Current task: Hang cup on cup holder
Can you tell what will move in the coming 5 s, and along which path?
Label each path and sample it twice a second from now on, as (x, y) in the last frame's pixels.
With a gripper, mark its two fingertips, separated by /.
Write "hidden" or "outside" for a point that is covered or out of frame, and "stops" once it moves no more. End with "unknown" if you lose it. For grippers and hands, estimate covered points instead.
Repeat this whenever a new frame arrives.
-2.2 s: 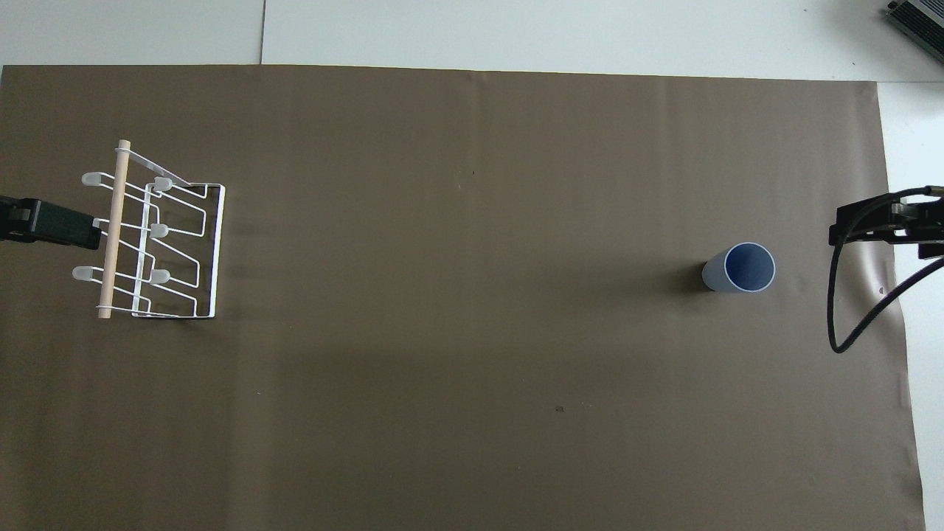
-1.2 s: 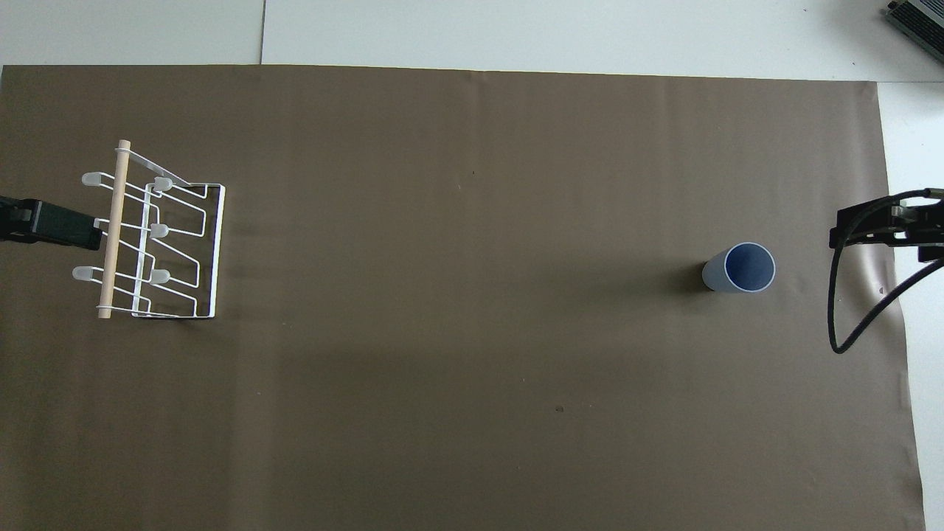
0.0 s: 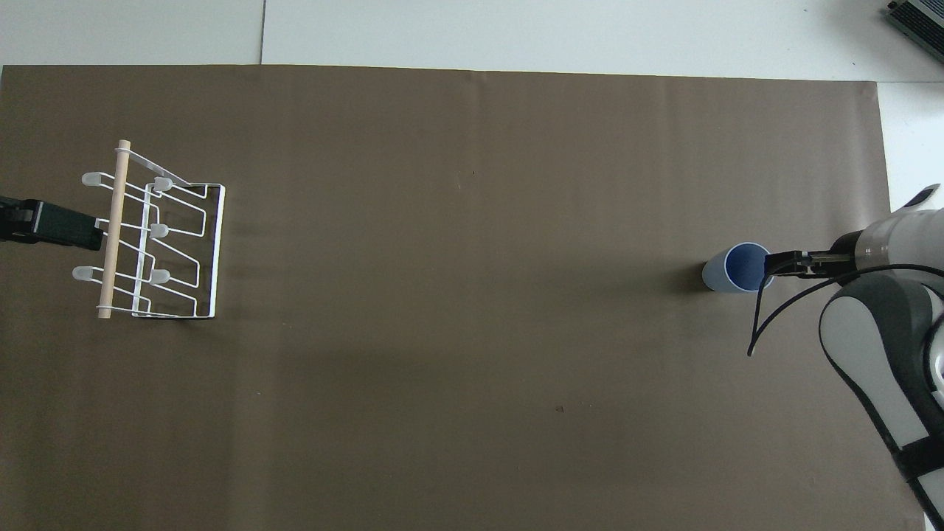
light blue plastic cup: (739, 268) (739, 268) (739, 268) (738, 265) (735, 251) (716, 228) (668, 212) (609, 214) (542, 241) (525, 254) (522, 238)
robot's left gripper: (90, 238)/(2, 230) (91, 238)/(3, 230) (92, 238)/(4, 230) (95, 239)/(7, 230) (95, 239)/(8, 231) (90, 240)/(3, 232) (95, 244)/(8, 236) (119, 244)/(35, 246) (193, 236)/(121, 270) (287, 217)/(239, 291) (351, 192)/(337, 288)
robot's right gripper: (828, 271)/(768, 268) (810, 263)/(753, 262) (798, 260)/(746, 258) (767, 262)/(755, 261) (756, 259)/(753, 259) (751, 222)/(748, 223) (703, 210)/(700, 209) (635, 218)/(633, 217) (566, 252)/(565, 250) (548, 270)/(548, 269) (535, 257)/(536, 255)

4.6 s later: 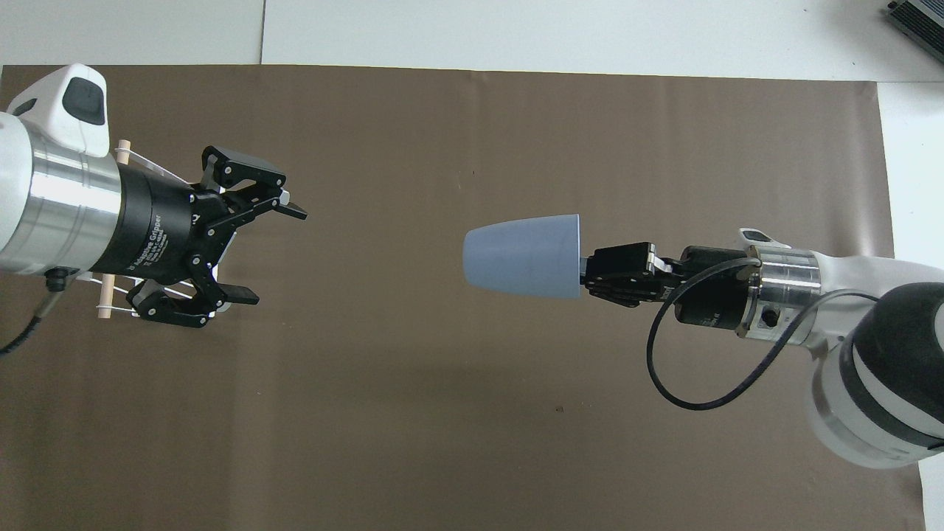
light blue plastic cup: (524, 255) (521, 235) (519, 216) (516, 202) (512, 204) (512, 204) (512, 204) (514, 203) (512, 199) stops
robot's left gripper: (297, 211)/(255, 290) (353, 192)/(343, 288) (392, 169)/(398, 270) (433, 154)/(446, 249) (437, 137)/(456, 229) (467, 161)/(483, 252) (482, 162)/(499, 251) (489, 162)/(507, 237) (486, 162)/(504, 236) (480, 166)/(497, 234) (477, 167)/(495, 235)
robot's right gripper: (547, 267)/(547, 265) (534, 256)/(535, 254) (530, 232)/(531, 229) (524, 224)/(525, 221) (523, 225)/(523, 222) (523, 225)/(523, 222) (522, 225)/(523, 222) (526, 223)/(527, 220) (524, 223)/(526, 218) (521, 230)/(527, 213) (526, 233)/(537, 204)

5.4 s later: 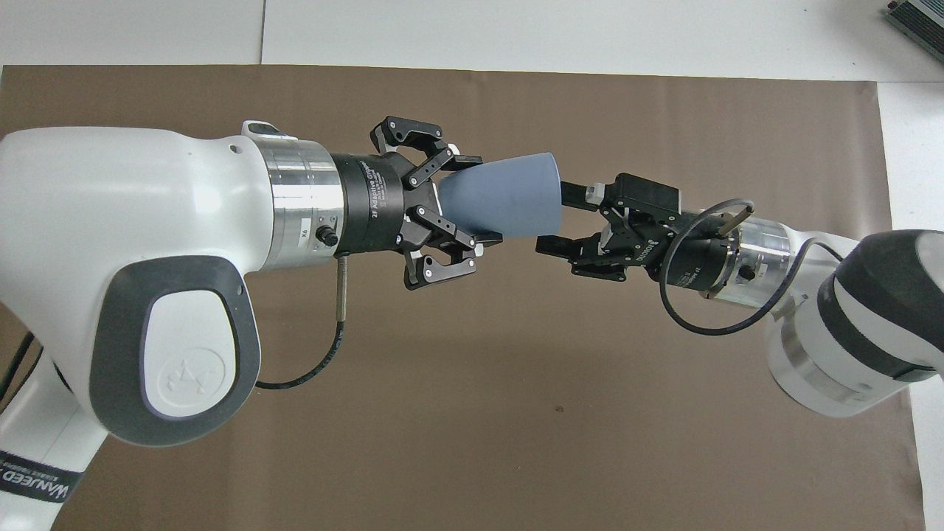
light blue plastic cup: (500, 196) (476, 205) (443, 236) (395, 265) (301, 260) (231, 240) (188, 214) (168, 185) (154, 158) (140, 154) (157, 157)
robot's left gripper: (472, 164)/(490, 232) (451, 169)/(464, 238) (419, 196)/(423, 262) (375, 227)/(370, 287) (291, 225)/(273, 279) (222, 206)/(189, 254) (183, 178)/(145, 221) (167, 148)/(129, 190) (151, 125)/(110, 164) (136, 122)/(92, 158) (153, 126)/(114, 161)
robot's right gripper: (537, 240)/(556, 194) (578, 244)/(586, 206) (670, 238)/(642, 211) (745, 229)/(690, 221) (812, 221)/(745, 220) (912, 237)/(834, 232) (937, 255)/(858, 246) (932, 267)/(853, 252) stops

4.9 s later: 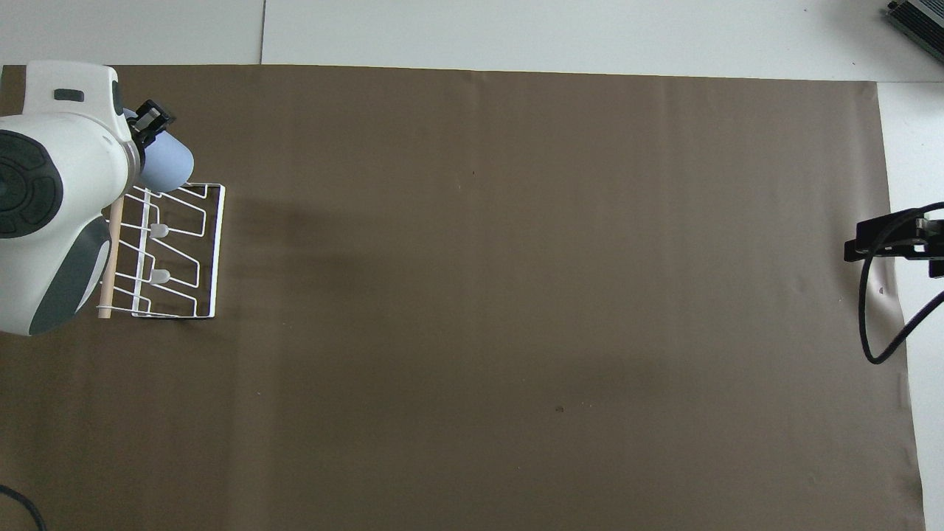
light blue plastic cup: (156, 155) (161, 167) (171, 178) (177, 195) (179, 204) (180, 202) (179, 200) (181, 203) stops
robot's left gripper: (151, 124)/(111, 159) (154, 136)/(116, 171) (163, 146)/(125, 181) (168, 164)/(133, 198) (170, 177)/(135, 211) (171, 174)/(138, 209) (168, 171)/(135, 207) (164, 157)/(122, 203) (139, 116)/(96, 167) (117, 99)/(77, 160) (109, 122)/(52, 179)
robot's right gripper: (930, 268)/(851, 252) (926, 274)/(848, 259) (937, 278)/(857, 262) (942, 289)/(860, 273) (940, 289)/(858, 273) (931, 281)/(849, 267) outside/(862, 269) stops

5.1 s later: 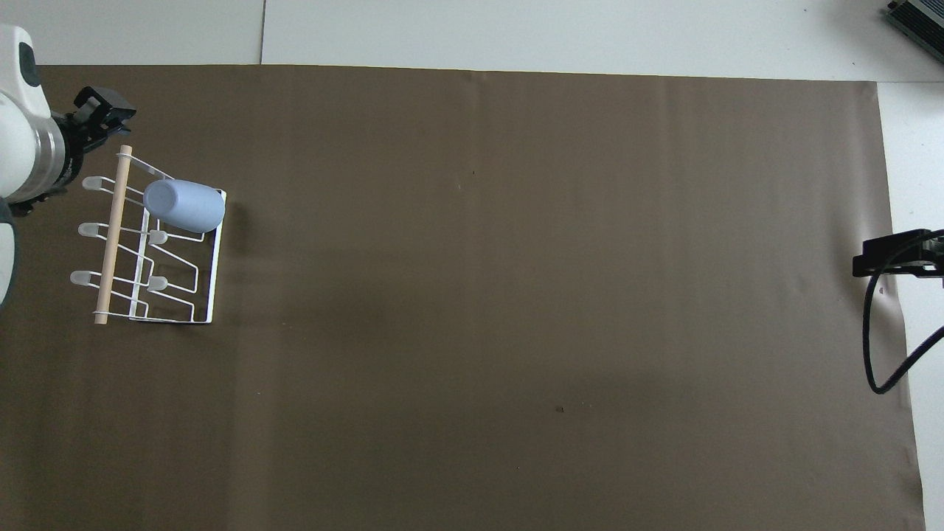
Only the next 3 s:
robot's left gripper: (113, 126)/(54, 181) (117, 150)/(37, 187) (102, 179)/(14, 198) (68, 203)/outside (101, 224)/(14, 222) (125, 237)/(39, 231) (130, 243)/(47, 234)

